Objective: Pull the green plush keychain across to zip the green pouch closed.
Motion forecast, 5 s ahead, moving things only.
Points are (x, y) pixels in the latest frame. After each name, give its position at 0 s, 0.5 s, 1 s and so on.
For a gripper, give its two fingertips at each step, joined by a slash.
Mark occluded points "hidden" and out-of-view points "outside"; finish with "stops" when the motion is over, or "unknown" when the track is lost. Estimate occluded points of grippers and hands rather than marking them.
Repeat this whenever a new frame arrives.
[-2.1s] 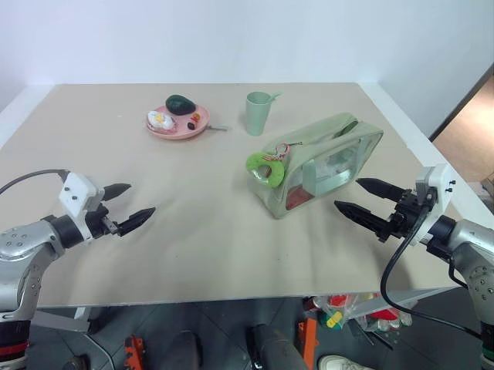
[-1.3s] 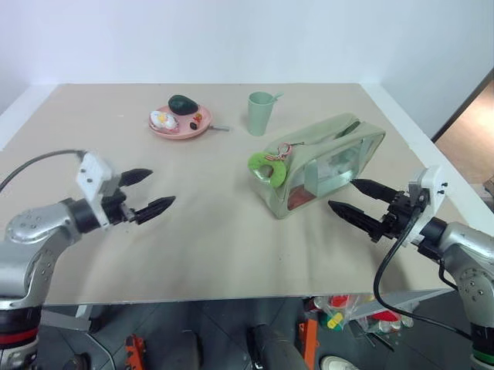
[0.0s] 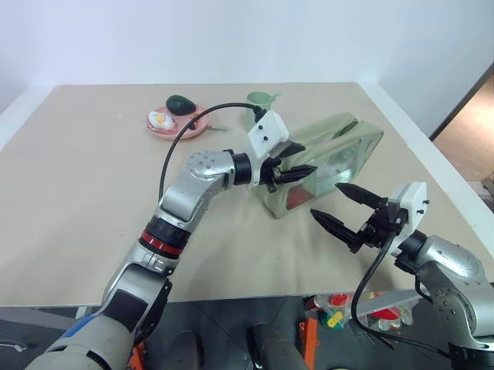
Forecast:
green zip pouch: (315, 164) (317, 165) (319, 165) (315, 164) (316, 164) (299, 165) (279, 166) (265, 165) (252, 173) (252, 180) (251, 180)
green plush keychain: (266, 168) (268, 167) (269, 166) (266, 166) (269, 166) (244, 155) (212, 145) (191, 149) (182, 146) (179, 161) (179, 163)
left gripper: (306, 148)/(317, 167) (291, 149)/(294, 153) (264, 140)/(266, 143) (281, 143)/(300, 175) (293, 154)/(310, 180) (263, 154)/(273, 168) (227, 153)/(234, 160) (207, 162)/(211, 168) (193, 155)/(199, 161) (189, 162)/(199, 178) (163, 154)/(185, 178)
right gripper: (335, 184)/(310, 210) (335, 182)/(309, 207) (334, 179)/(308, 203) (333, 180)/(307, 203) (342, 173)/(313, 194) (348, 170)/(318, 191) (354, 167)/(322, 188) (352, 169)/(322, 191) (333, 173)/(311, 203) (324, 166)/(307, 202) (320, 152)/(305, 175)

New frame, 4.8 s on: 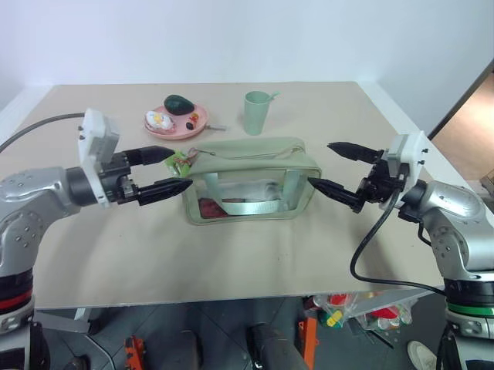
green zip pouch: (251, 180) (250, 180) (245, 179) (245, 180) (247, 180) (250, 182) (250, 182) (250, 182) (253, 179) (259, 178) (261, 178)
green plush keychain: (178, 163) (179, 163) (177, 160) (176, 158) (173, 135) (229, 139) (236, 144) (234, 144) (236, 141) (241, 141) (243, 141)
left gripper: (175, 152)/(193, 181) (144, 156)/(174, 174) (140, 163)/(164, 163) (162, 159)/(172, 161) (167, 130)/(171, 133) (224, 130)/(227, 133) (211, 131)/(228, 155) (191, 158)/(206, 175) (193, 170)/(200, 176) (197, 172)/(204, 177) (199, 171)/(206, 176)
right gripper: (326, 145)/(307, 178) (310, 162)/(303, 170) (307, 163)/(299, 170) (307, 167)/(299, 173) (310, 170)/(302, 176) (312, 172)/(304, 178) (312, 174)/(305, 179) (312, 173)/(304, 179) (301, 151)/(290, 167) (277, 100)/(259, 137) (260, 123)/(249, 147)

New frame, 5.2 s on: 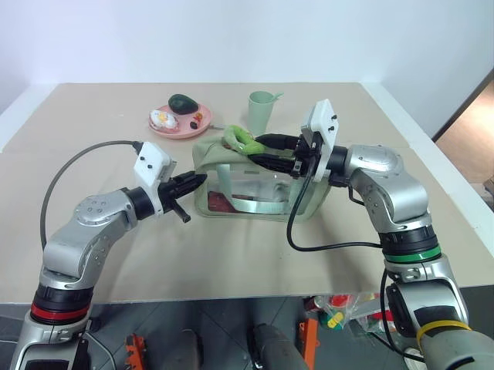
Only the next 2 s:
green plush keychain: (243, 140) (235, 137) (348, 123) (340, 173) hidden
right gripper: (254, 139)/(247, 156) (248, 140)/(244, 147) (361, 121)/(357, 127) (347, 170)/(343, 175) (326, 180)/(323, 184)

